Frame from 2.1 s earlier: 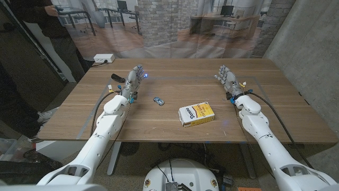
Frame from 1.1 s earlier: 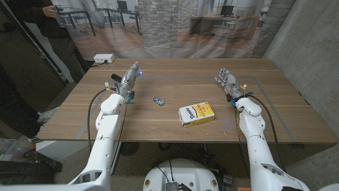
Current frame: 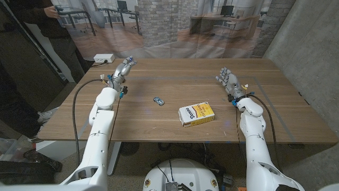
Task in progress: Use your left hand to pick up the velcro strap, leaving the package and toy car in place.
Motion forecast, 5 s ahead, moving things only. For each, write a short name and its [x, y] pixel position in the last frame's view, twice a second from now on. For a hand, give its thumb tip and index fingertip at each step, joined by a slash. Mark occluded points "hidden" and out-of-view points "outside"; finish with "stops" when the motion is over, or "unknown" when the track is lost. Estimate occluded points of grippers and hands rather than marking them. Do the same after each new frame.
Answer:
left robot hand: [135, 63]/[131, 57] [133, 61]/[129, 55] [131, 60]/[127, 52] [129, 58]/[125, 50] [129, 57]/[124, 48] [129, 56]/[123, 46] [129, 58]/[124, 47] [128, 60]/[124, 49] [125, 62]/[123, 51] [121, 64]/[122, 52] [119, 67]/[120, 55]
right robot hand: [216, 77]/[222, 69] [217, 76]/[223, 68] [217, 74]/[223, 66] [217, 74]/[222, 65] [216, 73]/[221, 65] [215, 73]/[219, 65] [214, 73]/[218, 64] [215, 71]/[219, 63] [215, 69]/[220, 61] [217, 67]/[222, 59] [219, 67]/[224, 58]
human hand on the left: [55, 7]/[58, 12] [55, 7]/[58, 12] [55, 7]/[58, 13] [55, 7]/[58, 13] [55, 7]/[58, 13] [55, 7]/[58, 13] [55, 7]/[58, 13] [55, 7]/[58, 13] [54, 7]/[58, 13] [49, 8]/[54, 14] [38, 9]/[44, 15]

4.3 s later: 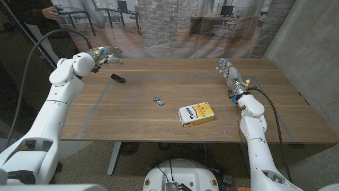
left robot hand: [123, 63]/[122, 51] [119, 66]/[120, 54] [118, 68]/[120, 56] [117, 70]/[119, 59] [115, 71]/[119, 61] [114, 73]/[119, 63] [113, 74]/[118, 65] [113, 76]/[118, 67] [113, 77]/[119, 69] [113, 79]/[121, 71] [114, 80]/[122, 73]
right robot hand: [216, 68]/[221, 60] [218, 67]/[224, 58] [219, 66]/[225, 58] [220, 65]/[226, 57] [221, 65]/[226, 56] [221, 65]/[226, 57] [221, 65]/[227, 57] [222, 66]/[227, 57] stops
human hand on the left: [53, 7]/[58, 13] [42, 8]/[47, 15] [33, 10]/[39, 16] [24, 12]/[31, 16] [17, 13]/[25, 17] stops
human hand on the right: outside [53, 17]/[48, 22] [45, 19]/[41, 24] [37, 20]/[33, 26] [31, 22]/[27, 28] stops

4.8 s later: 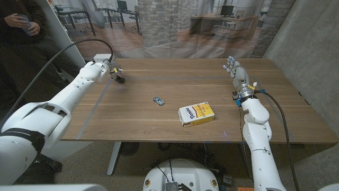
black velcro strap: [118, 78] [118, 78] [119, 79] [119, 79] [119, 79] [119, 78] [118, 76] [118, 72] [119, 67] [120, 63] [119, 60]
left robot hand: [113, 80]/[121, 72] [114, 81]/[123, 74] [115, 81]/[123, 75] [116, 81]/[123, 75] [117, 81]/[123, 76] [117, 80]/[123, 75] [116, 77]/[122, 73] [116, 73]/[122, 69] [116, 69]/[123, 65] [116, 65]/[123, 61] [115, 62]/[122, 58]

